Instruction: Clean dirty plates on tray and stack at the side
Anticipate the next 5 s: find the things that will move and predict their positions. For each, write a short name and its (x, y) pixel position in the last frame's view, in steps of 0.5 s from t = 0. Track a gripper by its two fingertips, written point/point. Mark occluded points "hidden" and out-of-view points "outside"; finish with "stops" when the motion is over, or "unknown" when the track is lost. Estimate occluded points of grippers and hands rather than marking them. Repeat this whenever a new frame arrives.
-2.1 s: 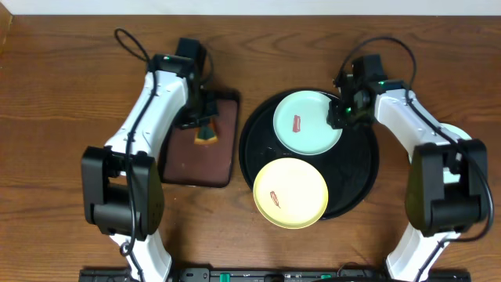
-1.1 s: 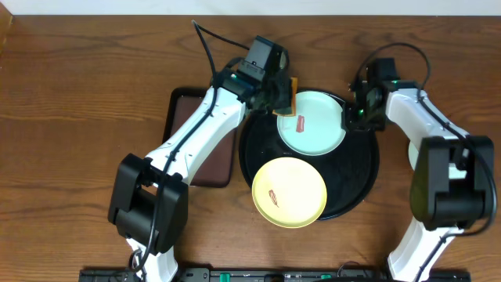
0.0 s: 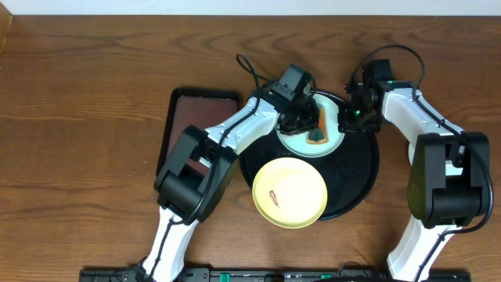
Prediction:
green and orange sponge: (316, 127) (293, 128) (294, 125) (289, 126) (282, 124) (260, 107) (241, 107) (209, 136) (201, 140) (201, 137) (200, 136)
mint green plate: (311, 125) (309, 125) (309, 125) (308, 126) (303, 127) (303, 130) (303, 131) (303, 131) (303, 131) (305, 129) (269, 104)
robot's left gripper: (314, 125)/(315, 124) (283, 125)/(284, 124) (296, 121)/(297, 121) (284, 125)/(285, 125) (269, 119)/(270, 119) (252, 98)/(253, 98) (242, 93)/(243, 92) (197, 133)/(198, 133) (174, 132)/(196, 126) (102, 147)/(136, 124) (97, 151)/(132, 127)
robot's right gripper: (342, 129)/(342, 129) (341, 130)/(341, 130) (341, 130)/(341, 130) (340, 130)/(340, 130) (334, 131)/(334, 131) (336, 132)/(336, 132) (336, 132)/(336, 132) (336, 132)/(336, 132) (336, 132)/(336, 132) (337, 129)/(337, 129) (300, 87)/(300, 87)

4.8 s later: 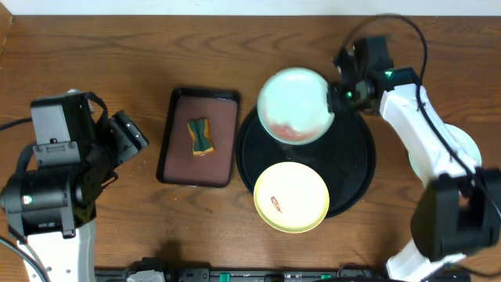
mint green plate: (296, 106) (230, 102) (218, 109) (218, 111) (218, 110) (216, 108) (220, 110) (246, 114) (320, 87) (421, 113) (441, 149)
robot's right gripper: (328, 97)/(328, 97) (258, 83)/(258, 83) (240, 85)/(240, 85) (219, 89)/(219, 89) (220, 84)/(220, 84) (219, 83)/(219, 83) (233, 84)/(233, 84) (268, 96)/(268, 96) (364, 86)/(364, 86) (470, 140)/(470, 140) (477, 167)/(489, 184)

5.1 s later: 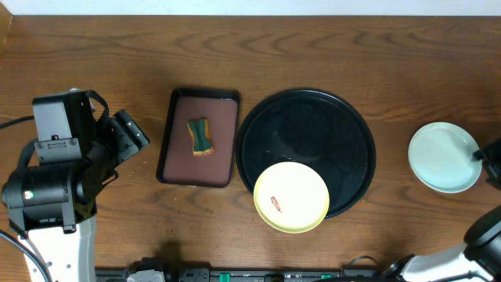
green and orange sponge: (200, 136) (200, 136) (200, 136) (200, 136) (200, 136) (201, 137) (208, 139) (239, 139) (270, 139) (292, 139) (279, 140)
yellow plate: (291, 197) (291, 197) (289, 195) (292, 172) (302, 143) (302, 144) (302, 146) (302, 146) (302, 146) stops
robot's left gripper: (98, 151)/(132, 126) (98, 151)/(132, 126) (98, 151)/(132, 126) (98, 151)/(132, 126) (99, 151)/(133, 126) (163, 133)/(190, 122) (194, 140)/(206, 137) (201, 141)/(203, 140) (256, 120)/(258, 119) (299, 143)/(301, 142) (270, 146)/(272, 146)
robot's right gripper: (477, 161)/(490, 179) (382, 119)/(400, 125) (316, 181)/(333, 177) (324, 166)/(324, 166) (337, 140)/(337, 140) (336, 140)/(336, 140) stops

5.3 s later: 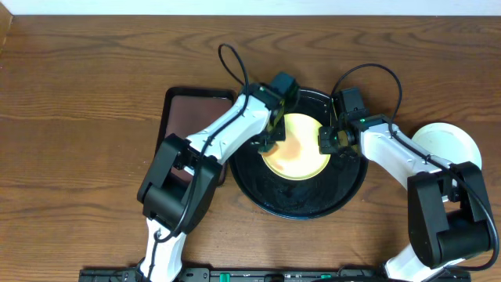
green and orange sponge: (271, 140) (224, 139) (196, 137) stops
yellow plate: (296, 146) (296, 146) (295, 145) (287, 130) (225, 101) (206, 97) (211, 92) (217, 91) (218, 101) (272, 83) (403, 88)
robot's left gripper: (262, 140)/(263, 139) (213, 119)/(214, 118) (180, 138)/(200, 133) (125, 129)/(160, 111) (119, 131)/(155, 112) stops
robot's right gripper: (329, 144)/(329, 144) (329, 144)/(329, 144) (328, 143)/(328, 143) (321, 117)/(321, 117) (254, 72)/(254, 72) (227, 73)/(227, 73) (220, 69)/(220, 69) (223, 66)/(223, 66) (226, 73)/(226, 73) (282, 72)/(282, 72) (453, 106)/(453, 106)

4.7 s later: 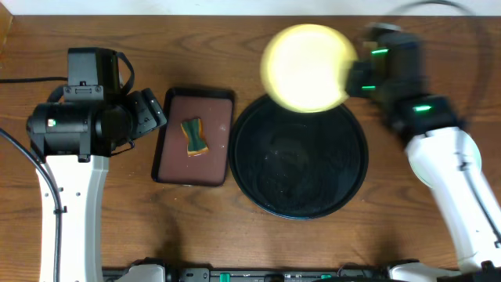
yellow plate: (308, 68) (441, 107) (451, 140) (447, 155) stops
robot's left gripper: (119, 131)/(155, 112) (119, 131)/(155, 112) (119, 131)/(155, 112) (119, 131)/(155, 112) (119, 131)/(155, 112) (119, 131)/(155, 112) (119, 131)/(155, 112) (119, 131)/(155, 112) (119, 131)/(155, 112) (119, 131)/(155, 112) (105, 131)/(141, 112)
robot's right gripper: (359, 69)/(359, 69) (488, 139)/(488, 139) (476, 163)/(482, 174) (438, 107)/(454, 118) (335, 147)/(372, 133) (351, 148)/(397, 119) (351, 179)/(395, 161) (348, 170)/(391, 155) stops

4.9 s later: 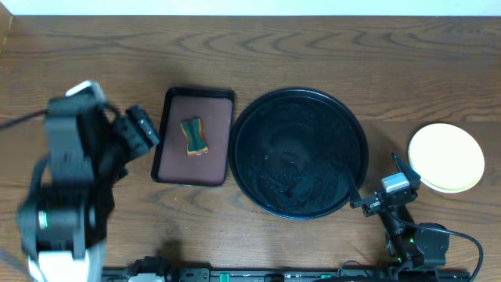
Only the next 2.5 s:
robot's left gripper: (106, 132)/(142, 112) (116, 152)/(150, 140) (125, 160)/(157, 152) (137, 164)/(167, 156) stops

